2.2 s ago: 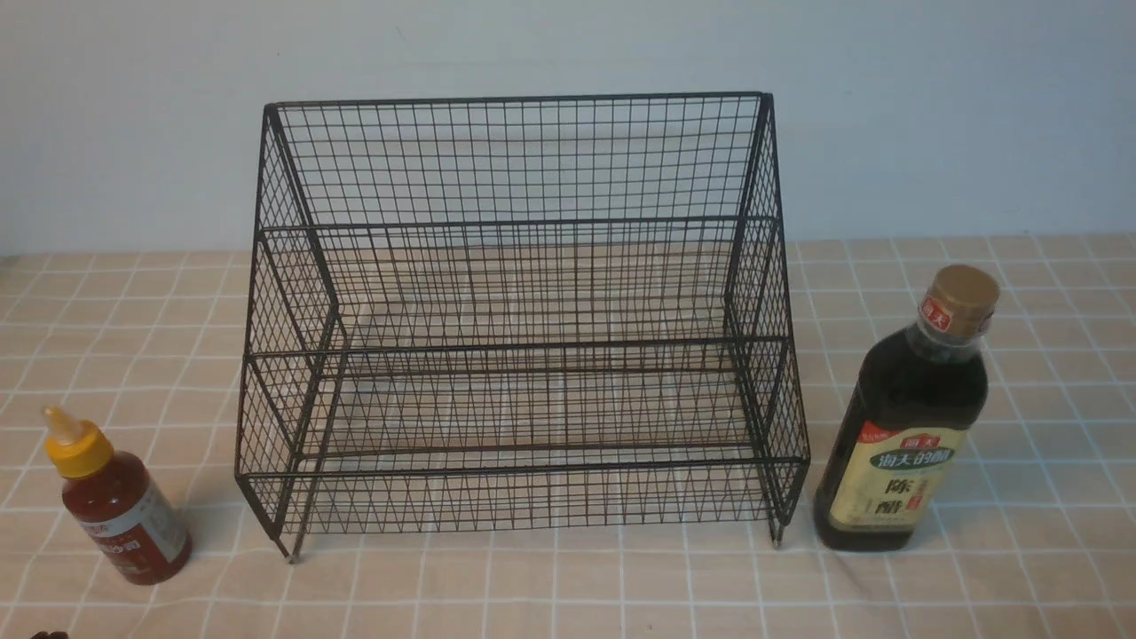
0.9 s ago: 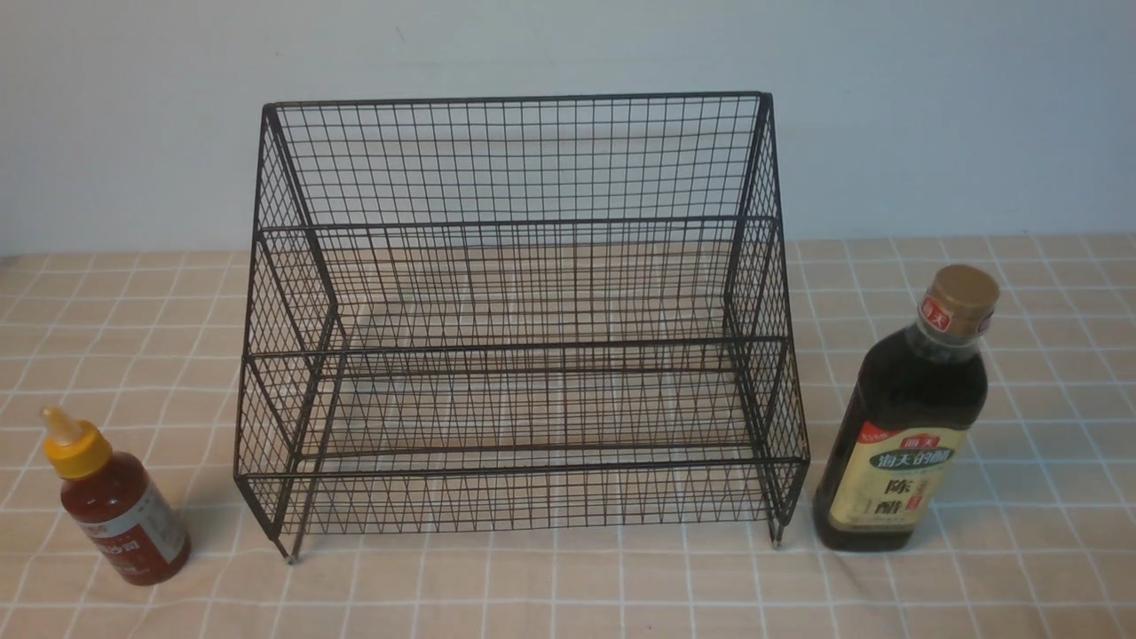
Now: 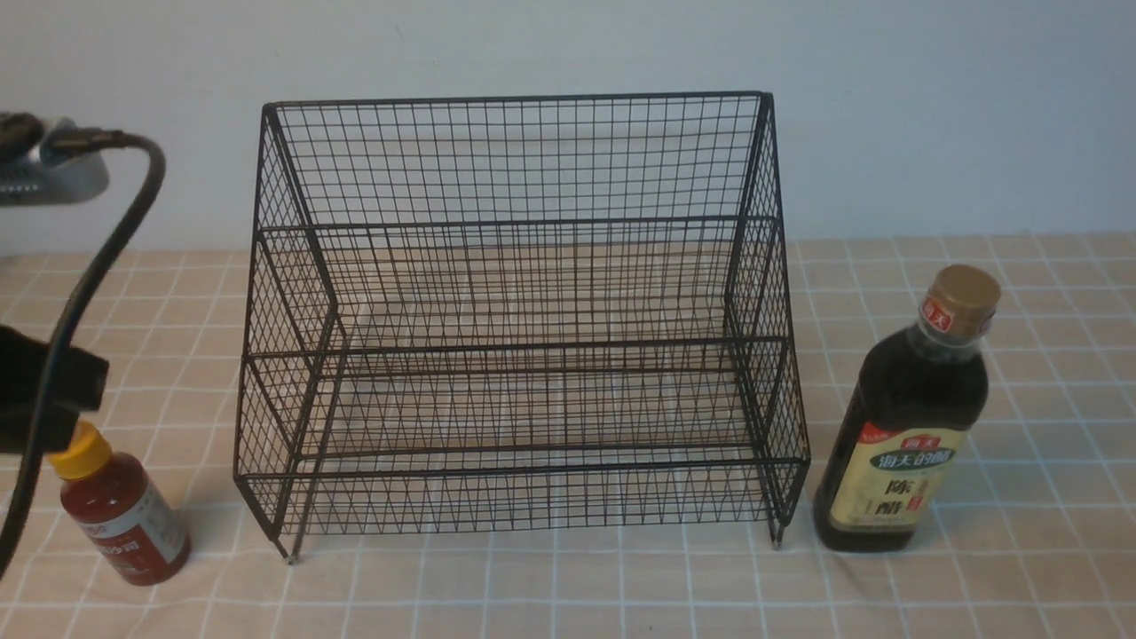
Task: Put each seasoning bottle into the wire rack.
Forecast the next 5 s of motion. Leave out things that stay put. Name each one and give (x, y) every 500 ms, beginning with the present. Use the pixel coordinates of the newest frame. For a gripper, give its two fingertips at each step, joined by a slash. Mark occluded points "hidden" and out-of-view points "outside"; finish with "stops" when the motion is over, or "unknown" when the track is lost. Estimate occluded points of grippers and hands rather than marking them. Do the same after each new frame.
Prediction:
red sauce bottle with yellow cap: (121, 504) (121, 504) (121, 504) (121, 504) (122, 493) (145, 425) (275, 286) (330, 378) (332, 419) (334, 440) (334, 440)
robot's left gripper: (57, 431)/(57, 431) (36, 368)/(37, 368) (18, 361)/(57, 358) (31, 432)/(136, 427) (72, 455)/(119, 453) (64, 381)/(116, 380) (222, 208)/(277, 211) (303, 303)/(351, 313) (336, 357)/(386, 369) (320, 300)/(394, 315) (89, 193)/(89, 193)
robot's right gripper: outside outside outside outside outside outside outside outside outside outside (964, 274)/(1068, 263)

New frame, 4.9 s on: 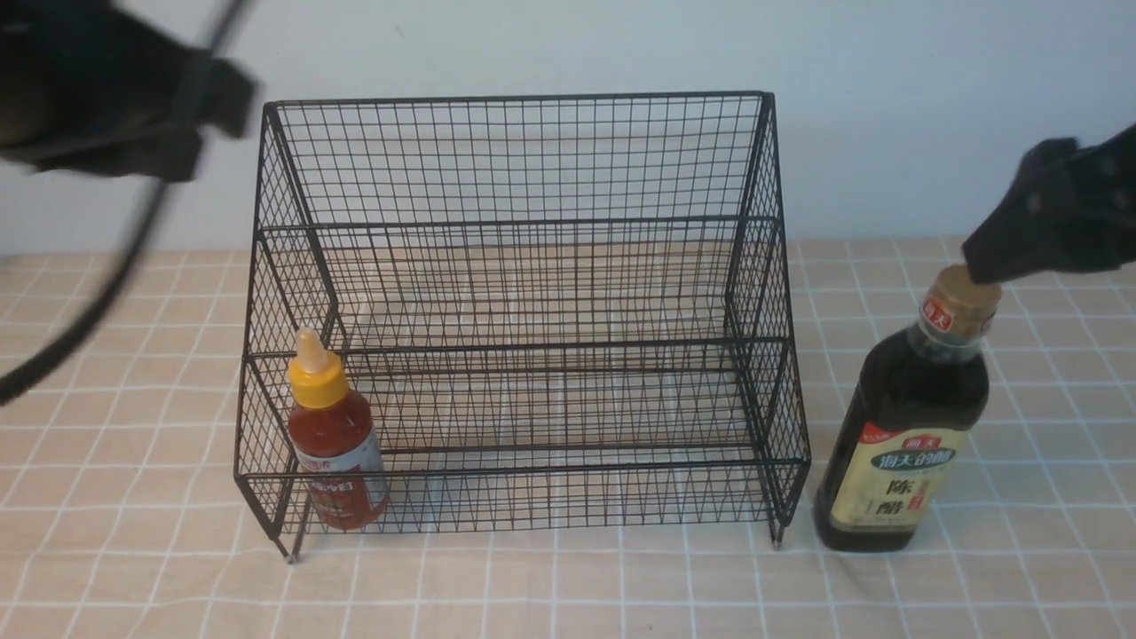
dark vinegar bottle with gold cap: (905, 421) (905, 421) (905, 421) (959, 220) (922, 107) (796, 126) (755, 183) (734, 272) (716, 289) stops
robot's left gripper: (169, 154)/(173, 155) outside outside outside outside outside outside outside outside outside outside
robot's right gripper: (982, 262)/(1087, 251) (923, 307)/(1013, 298) (914, 323)/(966, 316) (981, 146)/(1042, 133) outside outside (771, 17)/(819, 23) (700, 147)/(752, 140) (678, 148)/(744, 141) outside outside

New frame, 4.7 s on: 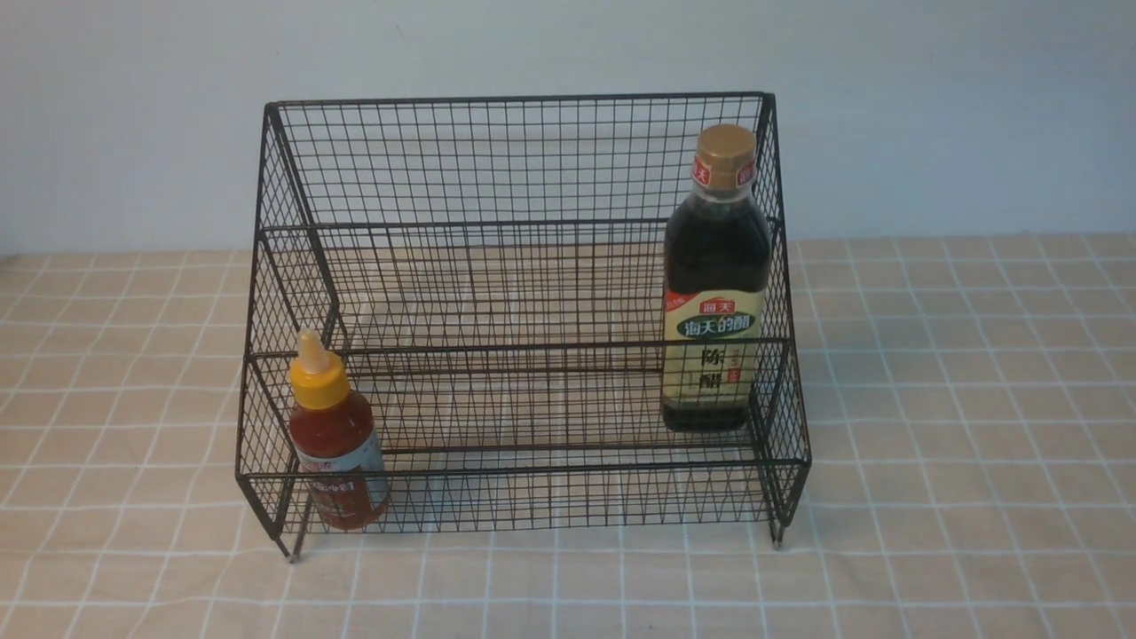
robot's left gripper: outside outside (14, 360)/(14, 360) (8, 426)/(8, 426) (9, 421)/(9, 421) (34, 600)/(34, 600) outside stops

